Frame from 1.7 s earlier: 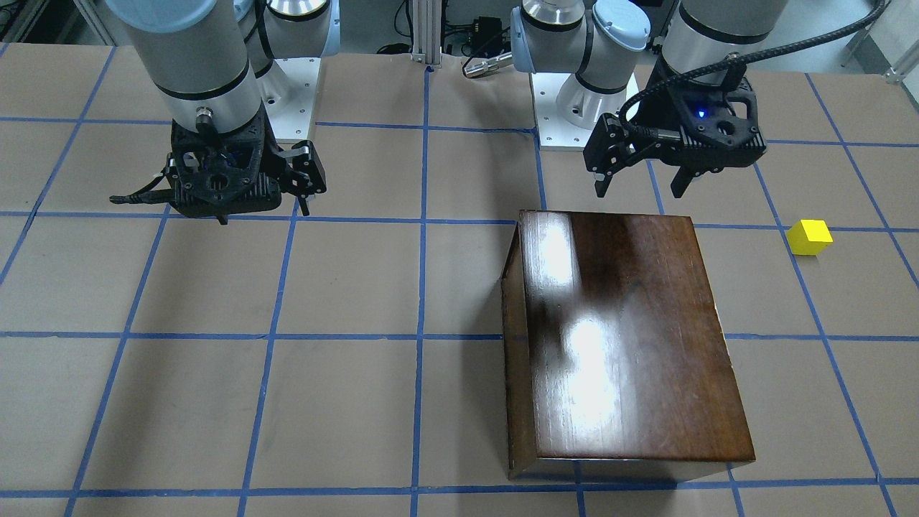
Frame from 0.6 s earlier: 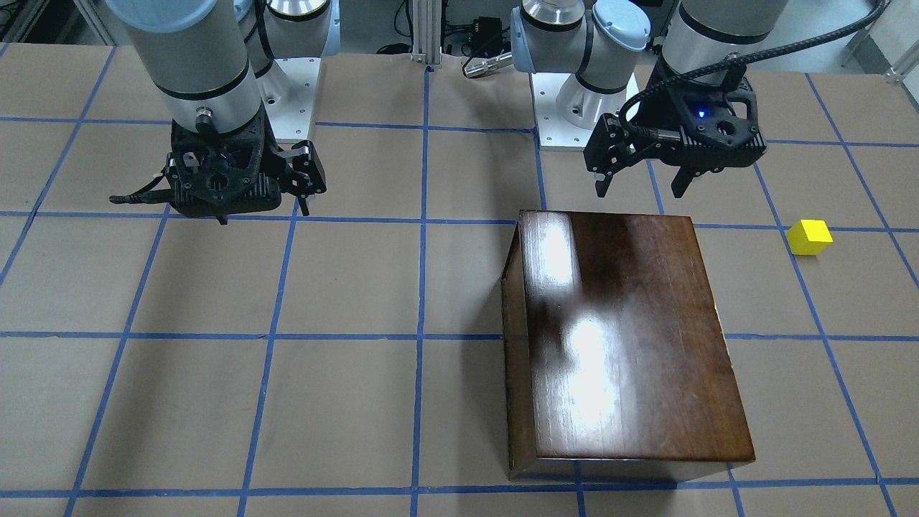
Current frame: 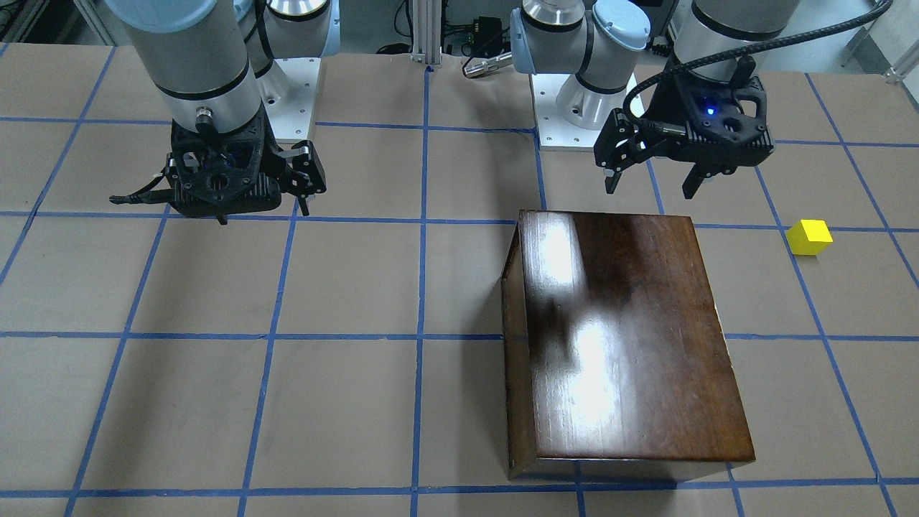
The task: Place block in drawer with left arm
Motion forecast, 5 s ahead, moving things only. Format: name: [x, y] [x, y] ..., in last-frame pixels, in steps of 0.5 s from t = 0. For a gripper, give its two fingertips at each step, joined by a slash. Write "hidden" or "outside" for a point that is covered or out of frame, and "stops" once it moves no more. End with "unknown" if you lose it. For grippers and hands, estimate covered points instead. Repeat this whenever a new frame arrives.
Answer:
robot's left gripper: [683, 194]/[613, 189] [734, 195]/[661, 185] [786, 195]/[711, 181] [839, 194]/[766, 182] [871, 217]/[807, 212] [864, 256]/[814, 261] [809, 312]/[773, 316] [768, 337]/[735, 332] [751, 344]/[718, 335] [739, 348]/[707, 340] [741, 351]/[708, 343]

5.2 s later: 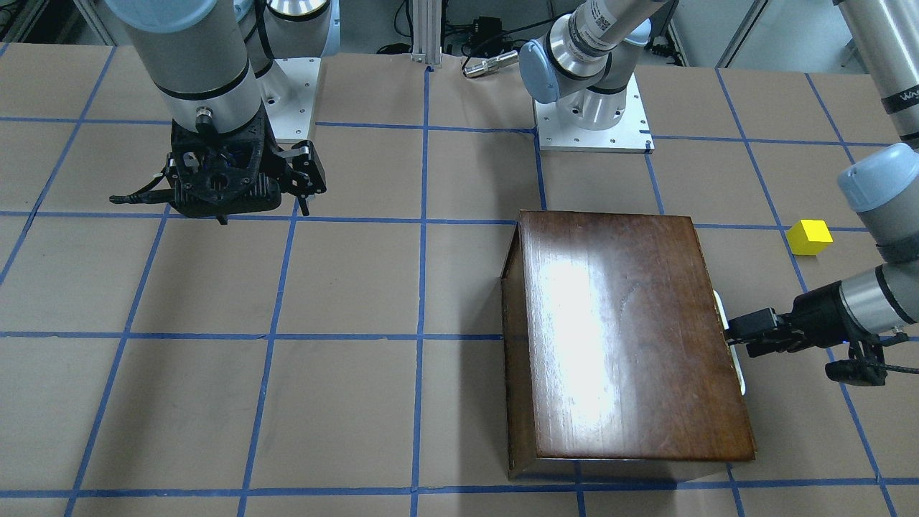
light wooden drawer with dark front: [663, 342] [685, 342] [705, 343] [725, 344] [745, 345] [749, 345] stops
robot's left gripper: [745, 350]/[712, 343] [774, 342]/[739, 338] [798, 331]/[763, 329] [817, 321]/[783, 322] [830, 312]/[796, 313] [843, 302]/[809, 304] [867, 263]/[827, 264] [880, 198]/[832, 198] [847, 172]/[791, 171] [758, 188]/[691, 185] [675, 190]/[608, 188]

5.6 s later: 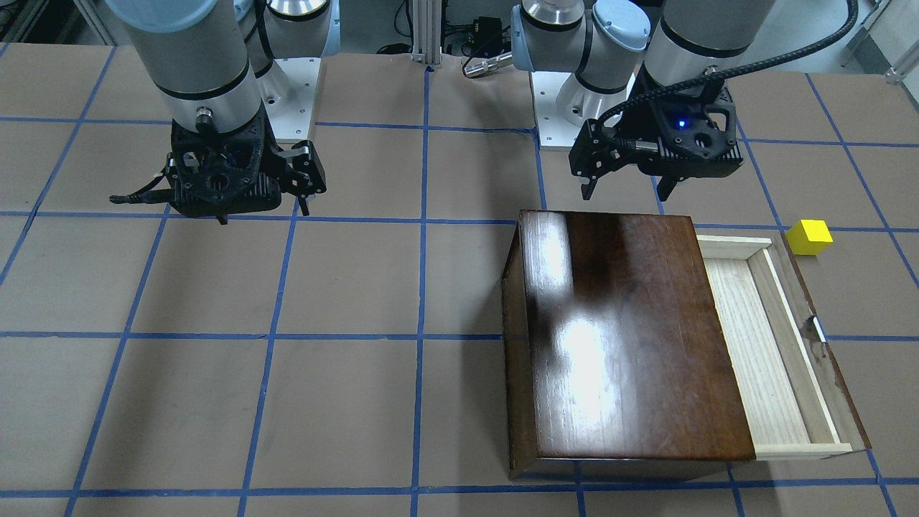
robot's left gripper: [657, 196]/[588, 195] [659, 196]/[589, 195] [682, 199]/[610, 194] [778, 215]/[706, 198] [856, 216]/[791, 185] [892, 218]/[838, 180] [880, 233]/[843, 192] [858, 243]/[837, 202] [829, 244]/[813, 205] [819, 243]/[805, 205] [818, 247]/[804, 209]

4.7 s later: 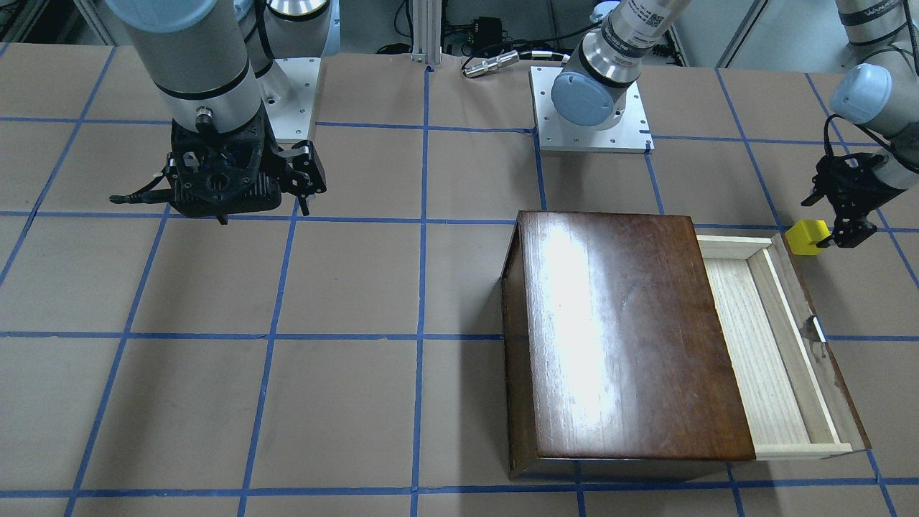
yellow block: [808, 237] [808, 237] [808, 237] [808, 237] [808, 236] [807, 236] [823, 230] [840, 224] [843, 230] [831, 249] [818, 268]
robot's left gripper: [819, 245]/[805, 206] [817, 249]/[803, 211] [812, 254]/[799, 216] [808, 257]/[795, 221] [802, 253]/[795, 230] [802, 252]/[795, 231] [805, 251]/[798, 230] [831, 244]/[821, 222] [864, 240]/[850, 217] [899, 252]/[878, 225] [857, 287]/[836, 257]

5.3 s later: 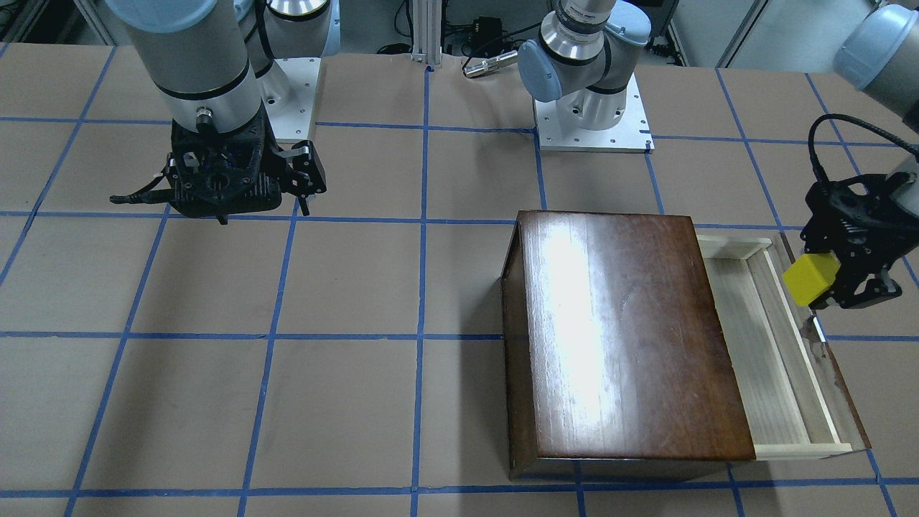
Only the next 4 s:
yellow block: [811, 279] [774, 293] [738, 307] [741, 311] [743, 315] stops
robot's left gripper: [812, 305]/[795, 274] [757, 325]/[746, 294] [734, 329]/[726, 299] [745, 335]/[732, 290] [774, 294]/[749, 240] [794, 233]/[739, 189] [764, 216]/[693, 190] [688, 200]/[616, 192] [645, 186]/[578, 189]

